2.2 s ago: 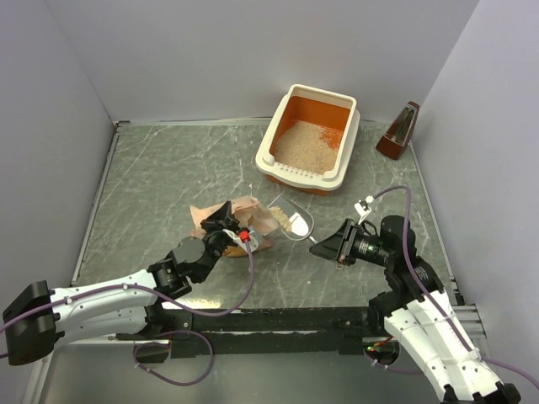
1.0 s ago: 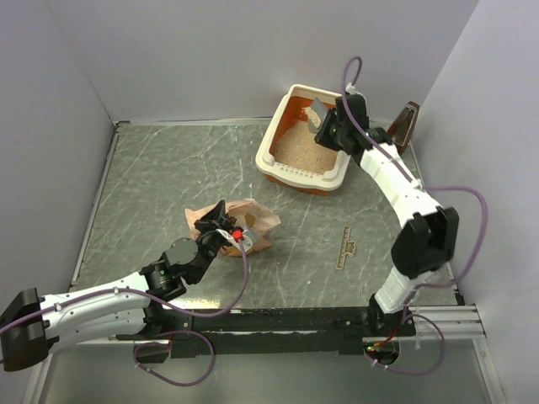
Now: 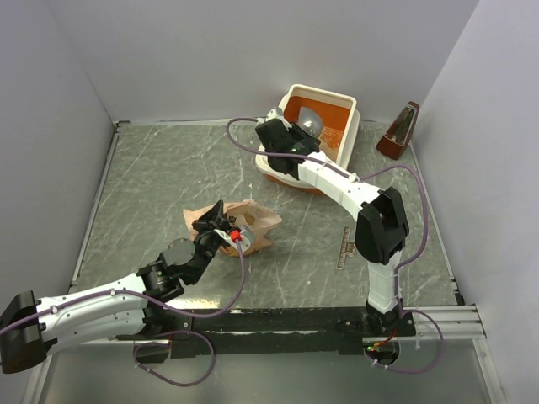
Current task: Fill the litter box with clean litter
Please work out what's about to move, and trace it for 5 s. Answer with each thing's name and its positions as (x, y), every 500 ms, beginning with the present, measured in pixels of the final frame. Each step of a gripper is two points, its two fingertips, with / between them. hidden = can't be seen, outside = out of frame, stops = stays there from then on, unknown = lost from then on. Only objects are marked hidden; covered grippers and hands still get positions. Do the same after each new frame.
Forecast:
metal scoop: (308, 125) (305, 133) (286, 151) (264, 171) (253, 183) stops
peach cat litter bag: (234, 228) (234, 228) (234, 229) (233, 230) (232, 231) (232, 231) (231, 231) (230, 232) (230, 234) (239, 240) (255, 251)
robot's left gripper: (222, 201)/(223, 202) (222, 201)/(222, 202) (220, 205)/(221, 205) (220, 206)/(221, 206) (220, 206)/(221, 206) (219, 205)/(219, 205) (217, 204)/(217, 204) (217, 207)/(217, 207) (216, 206)/(217, 207) (217, 208)/(217, 208) (240, 227)/(240, 227)
robot's right gripper: (315, 145)/(318, 141) (320, 159)/(327, 157) (287, 218)/(291, 215) (275, 212)/(278, 210) (254, 196)/(264, 193) (270, 180)/(286, 174) (278, 212)/(290, 193) (269, 231)/(274, 210) (261, 238)/(264, 220) (263, 228)/(263, 228) (289, 238)/(289, 238)

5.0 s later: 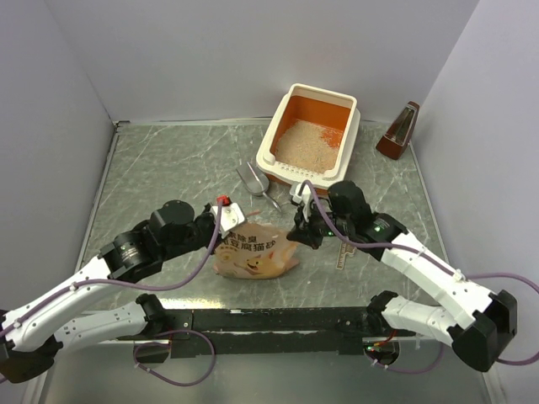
peach cat litter bag: (255, 251) (261, 253) (262, 250) (263, 251) (263, 249) (262, 249) (255, 243) (250, 240) stops
robot's left gripper: (238, 224)/(238, 224) (242, 226)/(251, 248) (207, 216)/(228, 231) (214, 219)/(237, 236) (226, 215)/(243, 233) (240, 233)/(240, 233) (225, 231)/(225, 231) (218, 231)/(218, 231) stops
robot's right gripper: (288, 236)/(288, 236) (303, 243)/(303, 243) (305, 244)/(305, 244) (303, 247)/(303, 247) (303, 248)/(303, 248) (303, 248)/(303, 248) (291, 250)/(302, 237) (286, 247)/(297, 234) (288, 241)/(296, 224) (283, 252)/(288, 240) (284, 249)/(288, 240)

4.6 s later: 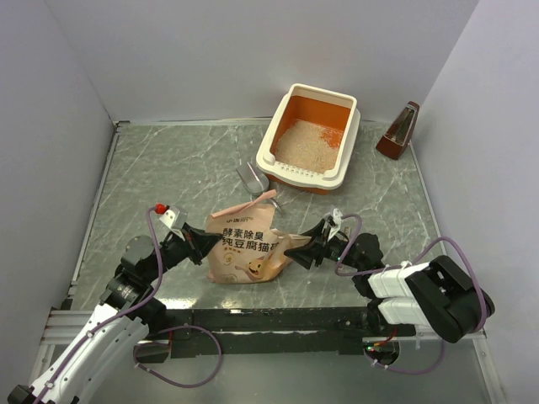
peach cat litter bag: (250, 242) (250, 242) (250, 243) (250, 244) (250, 248) (252, 259) (253, 271) (253, 282) (255, 288) stops
robot's left gripper: (221, 234)/(221, 234) (222, 233)/(222, 233) (223, 233)/(223, 233) (223, 234)/(223, 234) (218, 235)/(218, 235) (217, 254)/(217, 254) (218, 267)/(218, 267) (218, 289)/(218, 289) (217, 301)/(217, 301) (217, 298)/(217, 298) (215, 295)/(215, 295)
robot's right gripper: (284, 251)/(288, 240) (284, 249)/(288, 239) (285, 246)/(288, 238) (288, 240)/(288, 240) (293, 249)/(293, 249) (298, 281)/(298, 281) (299, 287)/(299, 287) (303, 296)/(303, 296) (306, 268)/(313, 264) (279, 297)/(283, 279) (266, 311)/(268, 290)

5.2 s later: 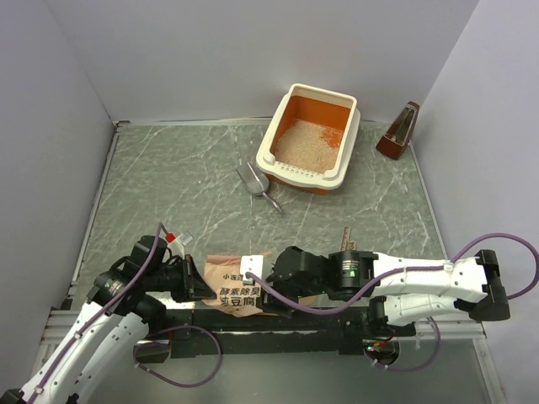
peach cat litter bag: (256, 288) (256, 289) (255, 290) (262, 270) (272, 271) (278, 276) (283, 279) (284, 279) (285, 281) stops
robot's left gripper: (215, 296)/(215, 296) (214, 295)/(214, 295) (209, 291)/(213, 290) (204, 244)/(214, 250) (229, 237)/(235, 250) (264, 257)/(267, 275) (272, 255)/(276, 273) (271, 265)/(273, 284) (273, 274)/(274, 287) (263, 272)/(264, 279) (268, 274)/(268, 276)
robot's right gripper: (263, 311)/(265, 289) (263, 318)/(264, 298) (265, 305)/(265, 305) (272, 279)/(272, 279) (284, 282)/(284, 282) (288, 281)/(288, 281) (293, 284)/(293, 284) (293, 284)/(293, 284) (293, 284)/(293, 284) (294, 282)/(294, 282) (299, 279)/(299, 279)

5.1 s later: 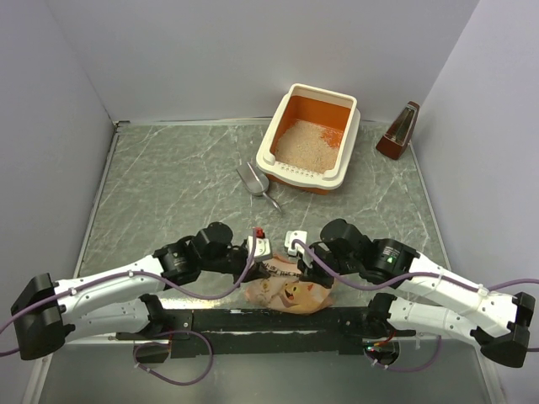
peach cat litter bag: (286, 284) (275, 273) (252, 256) (250, 253) (247, 254) (245, 254) (245, 254) (248, 254) (253, 255) (254, 258) (250, 260)
robot's left gripper: (268, 274)/(268, 274) (252, 254)/(252, 254) (231, 249)/(231, 249) (227, 247)/(227, 247) (224, 248)/(224, 248) (224, 249)/(224, 249) (224, 248)/(224, 248) (224, 248)/(224, 248) (230, 245)/(235, 258) (249, 250)/(251, 257) (240, 257)/(240, 257)
robot's right gripper: (300, 278)/(300, 278) (285, 261)/(285, 261) (267, 253)/(268, 246) (282, 247)/(289, 223) (281, 253)/(283, 228) (274, 253)/(275, 229) (272, 251)/(271, 229) (275, 245)/(275, 245) (284, 252)/(284, 252) (285, 255)/(285, 255) (282, 258)/(282, 247)

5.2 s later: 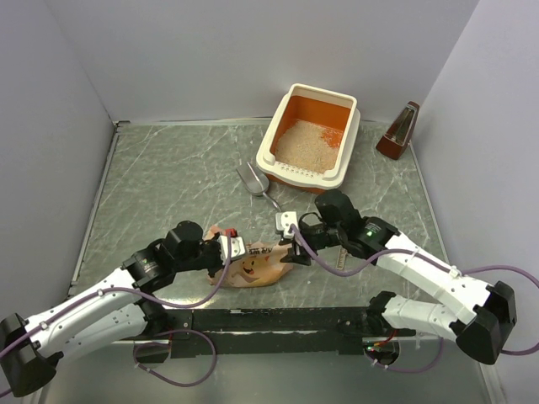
robot's right gripper: (280, 261)/(278, 245) (259, 266)/(256, 250) (253, 261)/(251, 245) (249, 258)/(246, 243) (257, 269)/(254, 255) (260, 258)/(260, 258) (278, 234)/(286, 217) (337, 203)/(358, 205) (352, 232)/(367, 242) (345, 237)/(355, 245) (348, 240)/(348, 240)

